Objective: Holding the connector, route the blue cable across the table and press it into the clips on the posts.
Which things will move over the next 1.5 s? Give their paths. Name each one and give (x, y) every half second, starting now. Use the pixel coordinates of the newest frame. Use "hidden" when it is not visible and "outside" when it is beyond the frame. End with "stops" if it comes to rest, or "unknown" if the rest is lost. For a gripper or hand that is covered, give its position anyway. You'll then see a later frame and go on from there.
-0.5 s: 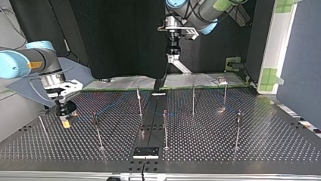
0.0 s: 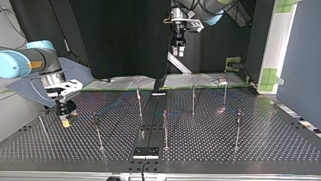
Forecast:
robot's left gripper: (178, 55) (183, 47) stops

